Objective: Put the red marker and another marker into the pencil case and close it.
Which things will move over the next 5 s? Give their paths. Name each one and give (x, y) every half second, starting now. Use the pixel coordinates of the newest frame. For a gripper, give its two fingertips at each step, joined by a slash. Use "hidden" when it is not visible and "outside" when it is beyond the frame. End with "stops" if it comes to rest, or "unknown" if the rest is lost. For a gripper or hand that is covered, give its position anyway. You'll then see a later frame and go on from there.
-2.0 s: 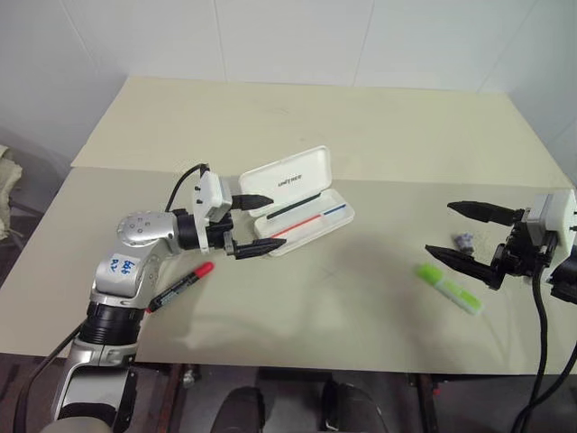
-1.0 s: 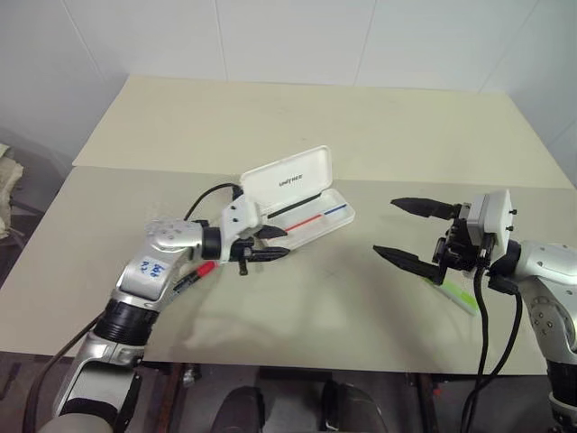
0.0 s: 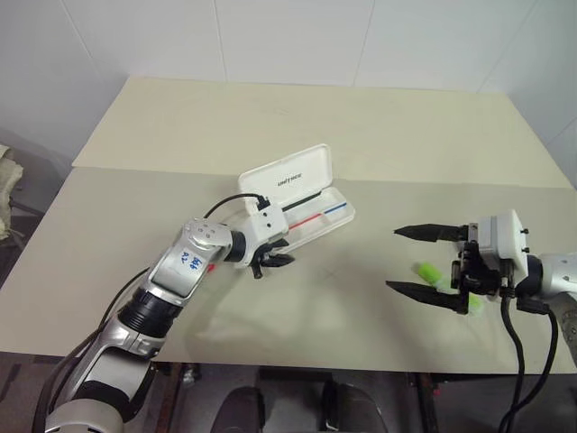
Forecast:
white pencil case: (297, 200) (306, 202) (323, 229) (338, 244) (337, 242) (335, 241) stops
black marker with red cap: (179, 287) (179, 287) (179, 287) (179, 287) hidden hidden hidden (179, 287) (179, 287) (188, 281) (243, 260)
left gripper: (289, 244)/(295, 260) (292, 250)/(295, 258) (288, 271)/(289, 279) (298, 282)/(298, 290) (307, 271)/(303, 308) (261, 263)/(262, 300) (214, 255)/(221, 292) (170, 267)/(185, 300) (176, 273)/(193, 301) (192, 273)/(199, 282) (246, 254)/(253, 264)
right gripper: (394, 231)/(386, 282) (398, 227)/(390, 278) (401, 224)/(392, 273) (403, 224)/(392, 274) (402, 222)/(390, 272) (388, 218)/(379, 269) (373, 214)/(367, 266) (352, 221)/(355, 280) (351, 222)/(357, 281) (353, 221)/(358, 280) (369, 224)/(367, 280)

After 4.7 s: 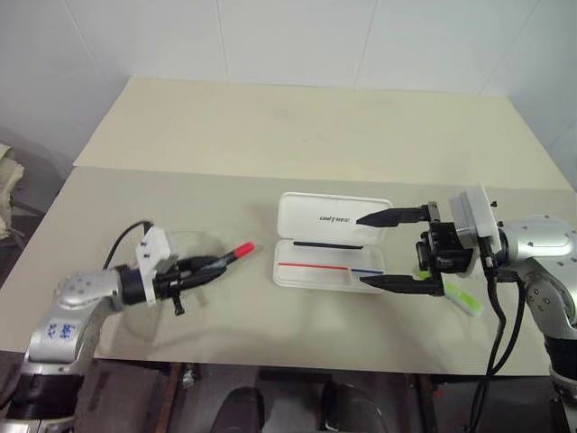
black marker with red cap: (215, 265) (256, 258) (297, 250) (319, 251) (323, 255) (321, 256) stops
left gripper: (219, 259)/(226, 269) (260, 251)/(266, 262) (300, 243)/(305, 255) (323, 236)/(326, 263) (318, 234)/(320, 276) (284, 225)/(284, 268) (252, 210)/(250, 255) (254, 207)/(250, 253) (256, 209)/(252, 255) (257, 217)/(254, 263) (260, 219)/(258, 264)
right gripper: (356, 222)/(360, 279) (375, 224)/(371, 280) (394, 227)/(382, 282) (398, 228)/(383, 284) (407, 239)/(389, 286) (440, 257)/(421, 293) (469, 272)/(451, 300) (456, 285)/(446, 300) (435, 279)/(435, 282) (432, 268)/(425, 278) (453, 279)/(432, 300)

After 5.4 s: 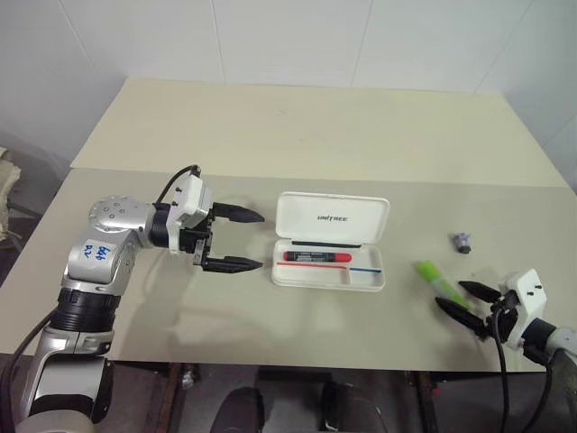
green highlighter: (446, 291) (450, 285) (408, 275) (354, 264) (315, 268) (314, 270) (313, 273) stops
left gripper: (265, 220)/(263, 264) (265, 218)/(263, 263) (263, 220)/(262, 265) (260, 223)/(260, 268) (259, 226)/(260, 270) (259, 226)/(260, 270) (259, 225)/(260, 269) (259, 225)/(262, 268) (263, 224)/(265, 269) (269, 222)/(271, 267) (275, 220)/(277, 266)
right gripper: (458, 282)/(435, 298) (460, 282)/(444, 290) (415, 272)/(403, 283) (358, 258)/(351, 274) (316, 258)/(315, 278) (316, 258)/(315, 280) (316, 259)/(315, 282) (314, 255)/(314, 289) (328, 250)/(328, 291) (389, 245)/(380, 271) (449, 241)/(431, 250)

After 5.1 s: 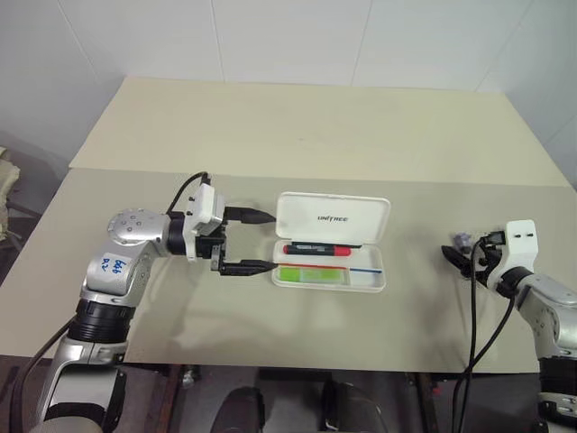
white pencil case: (332, 241) (332, 241) (332, 241) (332, 241) (332, 240) (332, 238) (332, 238) (332, 238) (333, 246) (335, 254) (335, 260)
small purple eraser: (463, 243) (439, 242) (408, 241) (374, 271) (370, 273) (369, 271) (368, 271) (368, 271) (368, 271) (368, 271) hidden
left gripper: (276, 220)/(279, 265) (278, 218)/(280, 264) (279, 217)/(280, 263) (276, 219)/(279, 264) (275, 219)/(278, 264) (272, 218)/(276, 260) (259, 214)/(263, 239) (243, 198)/(243, 201) (265, 208)/(266, 212) (288, 219)/(288, 223) (310, 250)/(310, 254)
right gripper: (462, 240)/(442, 246) (436, 239)/(424, 245) (408, 237)/(401, 245) (374, 265)/(369, 277) (366, 260)/(365, 285) (375, 246)/(373, 286) (422, 226)/(411, 265) (417, 214)/(412, 258) (410, 215)/(404, 258) (404, 215)/(396, 259) (399, 217)/(391, 263)

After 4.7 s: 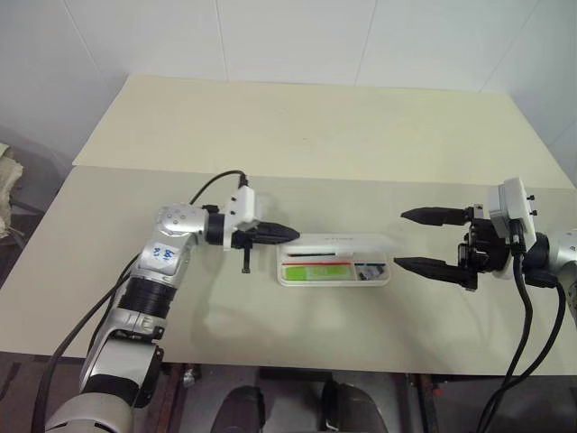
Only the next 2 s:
left gripper: (299, 233)/(299, 236) (316, 262)/(316, 266) (322, 265)/(321, 270) (286, 242)/(289, 259) (251, 218)/(258, 249)
right gripper: (400, 215)/(393, 260) (398, 218)/(389, 264) (396, 223)/(383, 269) (405, 229)/(393, 273) (414, 235)/(402, 278)

